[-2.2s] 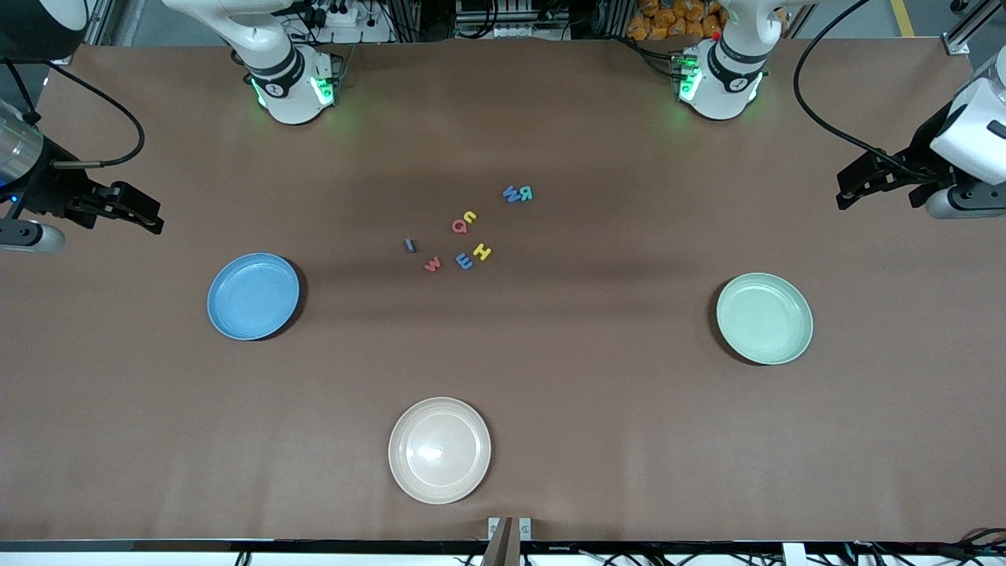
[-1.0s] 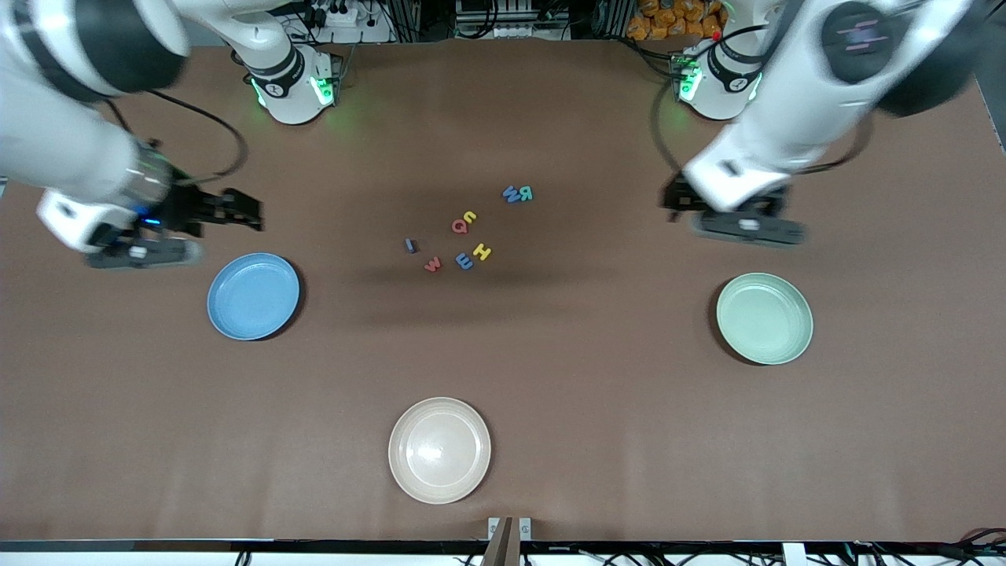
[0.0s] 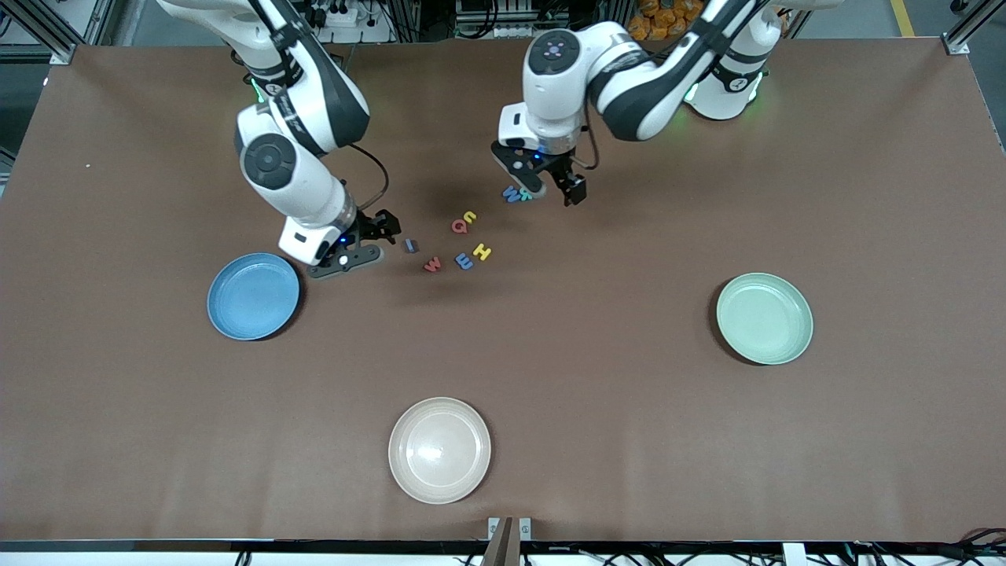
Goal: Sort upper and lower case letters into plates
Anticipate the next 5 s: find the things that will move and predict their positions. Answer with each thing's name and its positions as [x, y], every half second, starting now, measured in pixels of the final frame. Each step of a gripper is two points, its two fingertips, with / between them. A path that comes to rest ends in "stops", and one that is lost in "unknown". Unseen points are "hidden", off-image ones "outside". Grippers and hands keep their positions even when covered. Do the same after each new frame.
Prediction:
dark blue letter g: [410, 245] [410, 245] hidden hidden hidden hidden hidden hidden hidden [236, 277] [245, 281]
robot's left gripper: [538, 174]/[567, 203] [525, 181]/[540, 213] [520, 180]/[530, 211] [523, 181]/[529, 209] [522, 177]/[526, 205] [523, 181]/[527, 206] [522, 191]/[524, 204] [550, 206]/[556, 218] [617, 230]/[631, 240] [733, 279]/[751, 284] [746, 309]/[764, 313]
robot's right gripper: [349, 253]/[391, 240] [365, 251]/[405, 241] [382, 251]/[421, 244] [391, 249]/[429, 242] [397, 249]/[434, 243] [401, 247]/[431, 242] [413, 245]/[421, 244] [407, 244]/[411, 244] [326, 262]/[330, 261] [244, 282]/[249, 281] [237, 292]/[242, 291]

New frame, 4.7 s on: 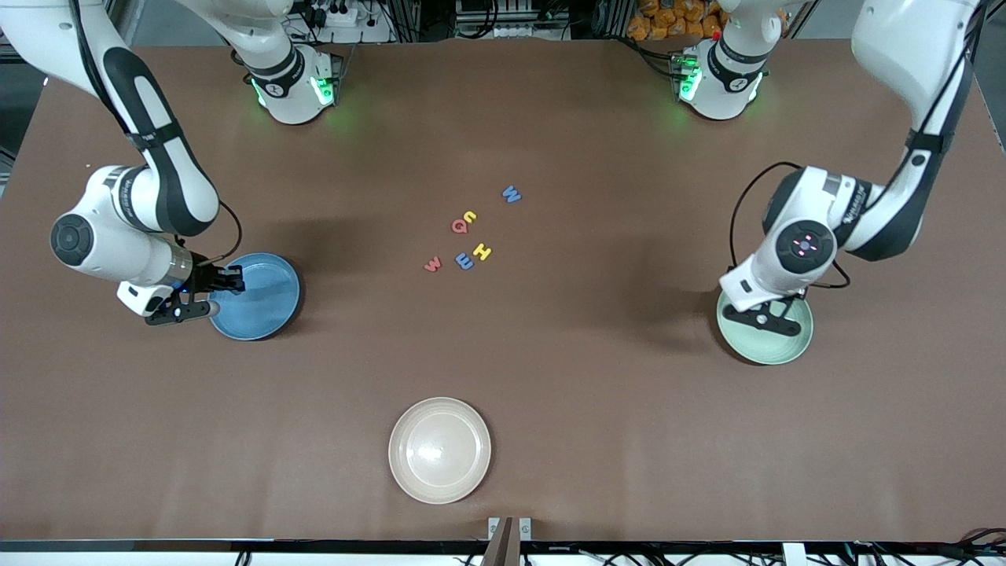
dark blue letter g: [236, 277] [252, 283] [268, 290] [278, 294] hidden hidden hidden hidden hidden [278, 294] [278, 294]
robot's left gripper: [747, 291]/[766, 296] [743, 312]/[772, 319] [681, 282]/[723, 300] [573, 218]/[601, 247] [512, 171]/[529, 204] [500, 162]/[519, 192] [497, 175]/[516, 203] [502, 183]/[517, 209] [503, 189]/[514, 206] [509, 209]/[518, 221] [602, 292]/[617, 303]
robot's right gripper: [237, 288]/[242, 287] [240, 292]/[244, 291] [225, 295]/[256, 290] [229, 292]/[269, 296] [271, 288]/[310, 303] [256, 297]/[295, 314] [295, 288]/[329, 312] [341, 289]/[374, 316] [370, 278]/[402, 306] [390, 269]/[422, 296] [417, 261]/[446, 287]

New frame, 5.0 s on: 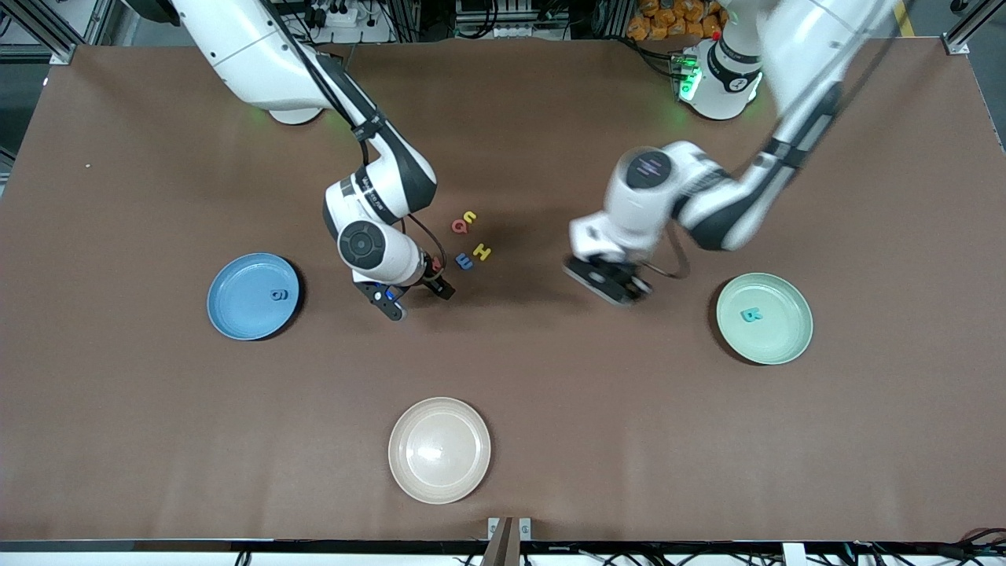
robot's left gripper: [598, 290]/[613, 300] [734, 331]/[751, 341] [770, 326]/[790, 336] [755, 321]/[798, 342] [681, 309]/[723, 331] [584, 270]/[624, 289] [527, 237]/[561, 260] [487, 230]/[518, 256] [465, 236]/[494, 261] [466, 243]/[491, 265] [470, 242]/[492, 262]
robot's right gripper: [417, 261]/[446, 287] [420, 254]/[448, 278] [420, 253]/[448, 277] [421, 253]/[448, 277] [425, 257]/[447, 276] [431, 262]/[443, 272] [433, 263]/[441, 270] [395, 264]/[404, 271] [301, 272]/[312, 277] [230, 281]/[241, 285] [233, 284]/[244, 287]

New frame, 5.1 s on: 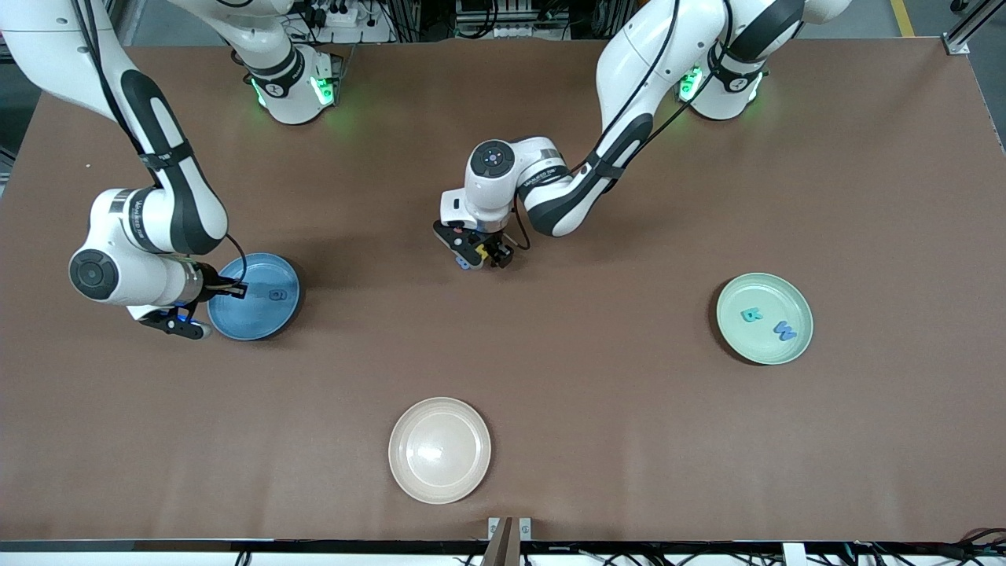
yellow letter H: [481, 252] hidden hidden hidden hidden hidden hidden hidden hidden [734, 314] [734, 314]
robot's left gripper: [470, 243]/[492, 263] [474, 250]/[483, 259] [510, 273]/[522, 281] [619, 289]/[635, 294] [703, 311]/[719, 316] [722, 313]/[738, 317] [741, 312]/[757, 315] [732, 312]/[768, 320] [694, 311]/[740, 327] [664, 291]/[714, 312] [647, 282]/[696, 303]
robot's right gripper: [232, 284]/[244, 287] [220, 282]/[251, 291] [207, 281]/[247, 294] [255, 280]/[293, 298] [330, 274]/[366, 298] [405, 264]/[433, 293] [435, 259]/[459, 287] [453, 246]/[476, 274] [454, 245]/[477, 274] [456, 248]/[477, 274] [463, 255]/[474, 268]

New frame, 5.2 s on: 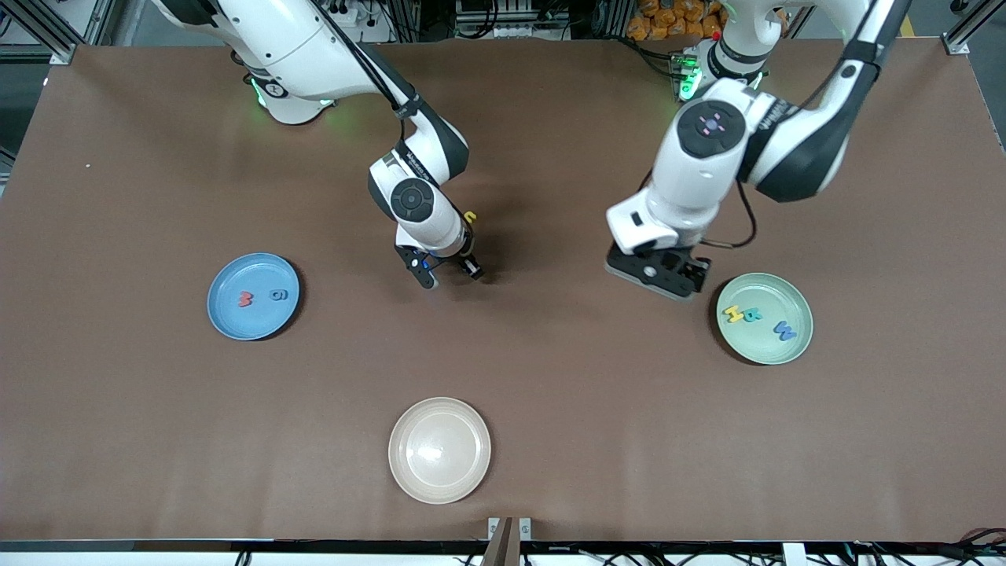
robot's left gripper: [625, 271]/[675, 291] [578, 244]/[628, 261] [544, 223]/[590, 243] [477, 206]/[514, 232] [443, 201]/[461, 233] [446, 200]/[458, 232] [450, 206]/[460, 237] [451, 211]/[460, 239] [453, 225]/[457, 238] [453, 237]/[460, 249] [538, 302]/[551, 313]
robot's right gripper: [463, 255]/[474, 268] [459, 255]/[469, 268] [422, 265]/[433, 278] [339, 274]/[353, 285] [263, 285]/[277, 294] [243, 287]/[257, 295] [235, 285]/[250, 294] [228, 282]/[260, 300] [244, 283]/[277, 304] [278, 282]/[312, 305] [329, 280]/[361, 307]

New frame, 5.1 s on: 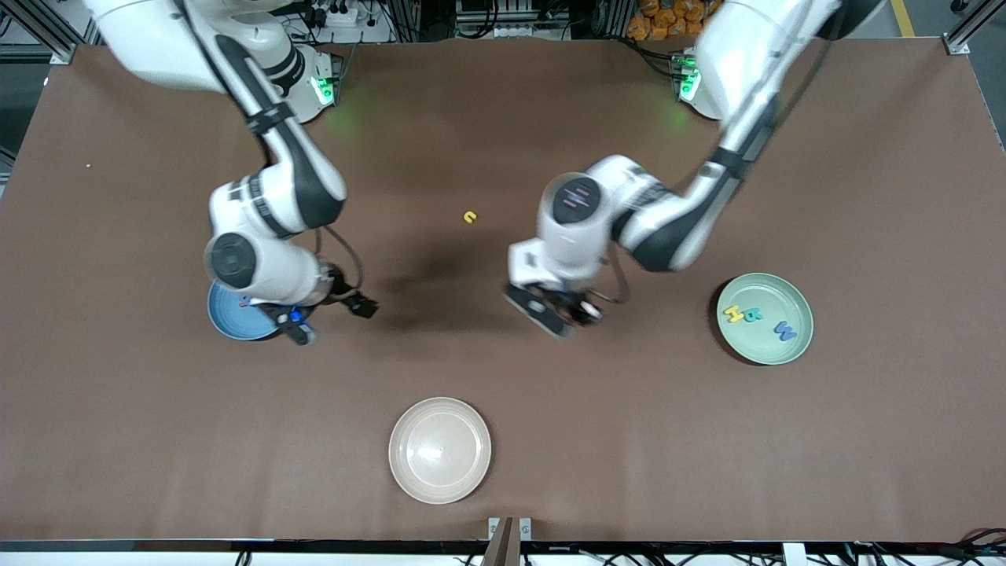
robot's left gripper: [560, 312]/[574, 323] [701, 344]/[716, 356] [755, 323]/[771, 333] [766, 306]/[809, 329] [806, 263]/[868, 286] [851, 216]/[920, 236] [844, 193]/[916, 207] [837, 185]/[904, 187] [846, 177]/[914, 174] stops
robot's right gripper: [342, 277]/[374, 304] [416, 237]/[445, 266] [453, 211]/[483, 236] [453, 205]/[482, 227] [449, 206]/[478, 226] [450, 206]/[479, 227] [454, 209]/[482, 229] [456, 207]/[483, 226] [466, 214]/[480, 223] [468, 215]/[477, 221] [460, 222]/[468, 228]

